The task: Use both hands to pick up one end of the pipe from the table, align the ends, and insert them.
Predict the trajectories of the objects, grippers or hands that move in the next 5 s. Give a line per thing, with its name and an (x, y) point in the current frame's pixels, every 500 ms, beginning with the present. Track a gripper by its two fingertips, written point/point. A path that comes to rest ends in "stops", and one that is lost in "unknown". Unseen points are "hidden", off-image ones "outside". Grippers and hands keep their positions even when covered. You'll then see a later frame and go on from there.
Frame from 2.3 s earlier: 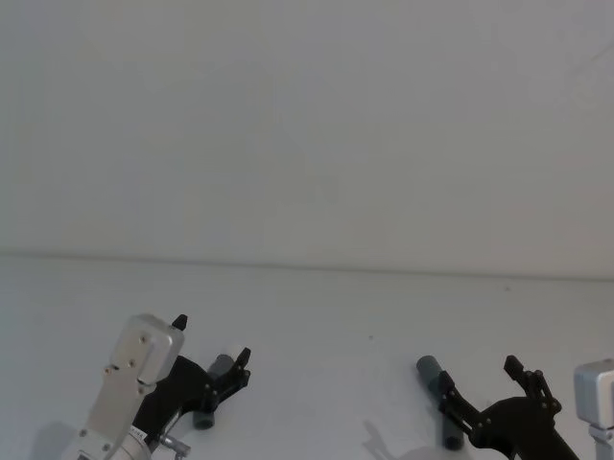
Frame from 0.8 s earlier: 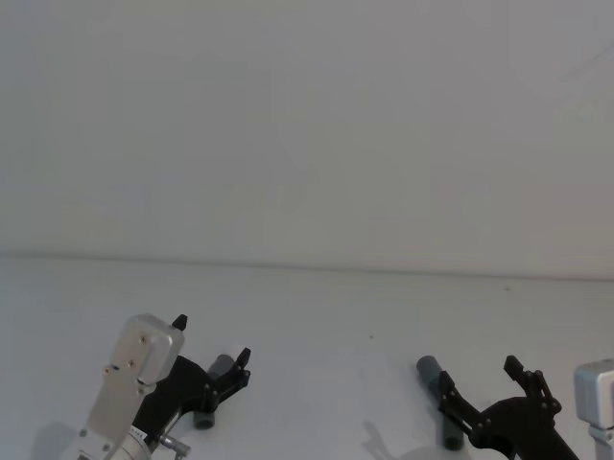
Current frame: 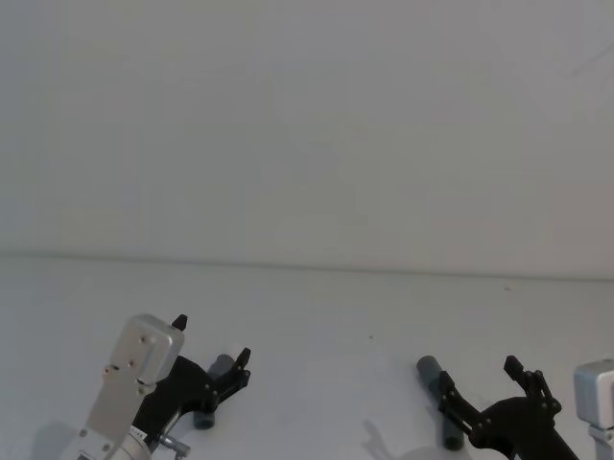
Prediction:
robot's left gripper: (188, 318)/(248, 352) (188, 318)/(248, 352) (188, 318)/(248, 352) (188, 318)/(248, 352) (181, 327)/(242, 351) (165, 343)/(227, 358) (162, 359)/(221, 373) (174, 361)/(231, 377) (182, 361)/(237, 378) (190, 361)/(243, 380) (194, 359)/(247, 379)

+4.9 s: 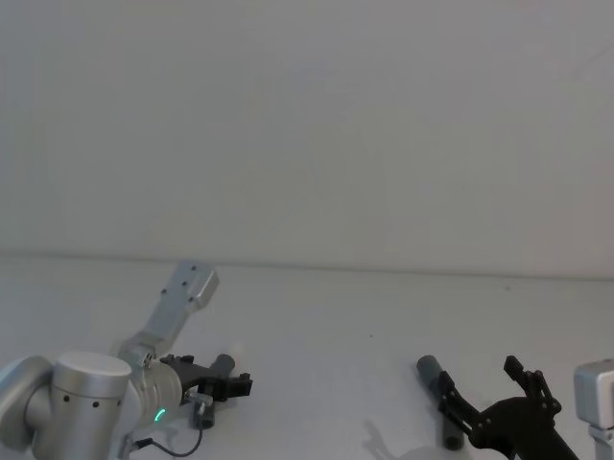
robot's left gripper: (194, 359)/(247, 379) (195, 361)/(248, 380) (194, 363)/(246, 380) (197, 365)/(241, 379) (208, 369)/(228, 375) stops
robot's right gripper: (440, 376)/(505, 358) (440, 376)/(505, 358) (440, 376)/(505, 358) (440, 376)/(505, 358) (440, 376)/(505, 358) (440, 375)/(504, 357) (422, 366)/(485, 344) (414, 365)/(475, 345) (418, 376)/(478, 363) (416, 388)/(475, 377) (418, 390)/(476, 381)

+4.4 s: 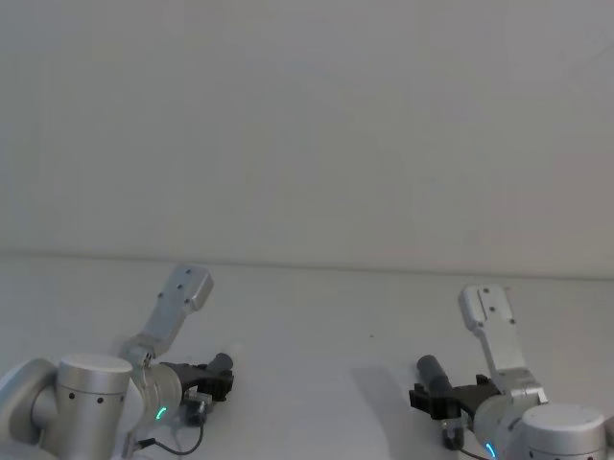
gray pipe with white connector: (211, 384) (211, 384) (211, 384) (211, 384) (211, 384) (211, 384) (219, 379) (241, 365) (268, 350) (288, 342) (291, 342)
gray pipe with open socket: (442, 402) (442, 402) (442, 402) (443, 402) (445, 402) (446, 402) (449, 402) (459, 399) (465, 398) (461, 394) (450, 398)
robot's left gripper: (209, 370)/(227, 375) (209, 370)/(227, 375) (209, 370)/(227, 376) (209, 370)/(227, 376) (209, 370)/(227, 376) (209, 370)/(227, 376) (219, 365)/(236, 372) (245, 350)/(260, 361) (277, 333)/(289, 348) (304, 328)/(312, 347) (307, 329)/(313, 350)
robot's right gripper: (417, 387)/(475, 376) (418, 389)/(476, 380) (418, 394)/(476, 385) (425, 395)/(466, 389) (439, 394)/(454, 392) (439, 394)/(453, 392) (439, 396)/(453, 393) (446, 391)/(460, 387) (451, 391)/(464, 384) (443, 391)/(455, 382) (431, 397)/(443, 385)

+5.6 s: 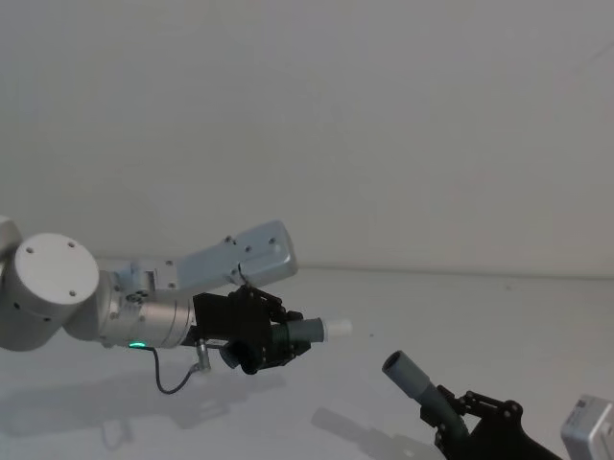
gray pipe with white connector: (284, 338) (281, 340) (275, 352) (276, 349) (281, 347) (284, 351) (288, 356) (291, 356) (296, 361) (305, 364) (309, 362)
gray pipe with open socket: (440, 405) (439, 405) (449, 384) (449, 389) (446, 403) (444, 409) stops
robot's left gripper: (303, 324)/(307, 346) (301, 327)/(305, 350) (296, 339)/(298, 362) (297, 338)/(298, 361) (302, 335)/(303, 359) (306, 342)/(306, 365) (310, 346)/(309, 369) (311, 344)/(311, 368) (318, 353)/(317, 377) (327, 359)/(325, 382) (331, 358)/(328, 381)
robot's right gripper: (422, 408)/(432, 394) (421, 409)/(432, 394) (431, 386)/(443, 372) (431, 391)/(442, 376) (428, 408)/(438, 392) (427, 413)/(437, 397) (428, 416)/(437, 400) stops

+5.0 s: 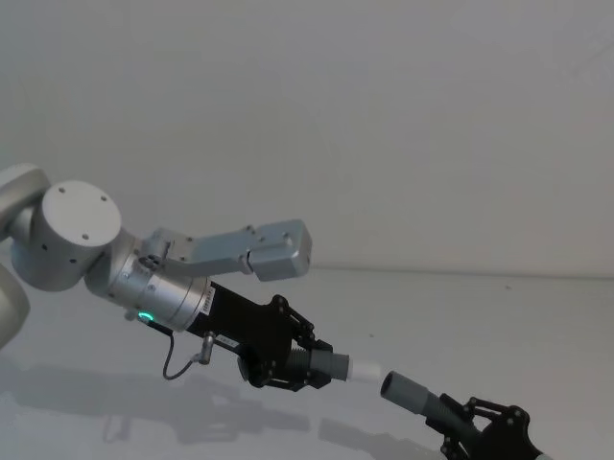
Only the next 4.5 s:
gray pipe with white connector: (309, 362) (312, 363) (313, 363) (312, 362) (313, 362) (310, 366) (304, 376) (302, 380) stops
gray pipe with open socket: (445, 413) (444, 411) (442, 407) (440, 405) (435, 405) (430, 410) (427, 414) stops
robot's left gripper: (331, 358)/(328, 381) (335, 357)/(332, 380) (335, 359)/(332, 381) (333, 357)/(330, 379) (335, 357)/(331, 380) (336, 362)/(330, 384) (332, 373)/(325, 396) (328, 379)/(320, 402) stops
robot's right gripper: (428, 419)/(437, 403) (426, 417)/(436, 401) (425, 412)/(435, 396) (424, 408)/(434, 391) (418, 411)/(428, 393) (411, 418)/(420, 400) stops

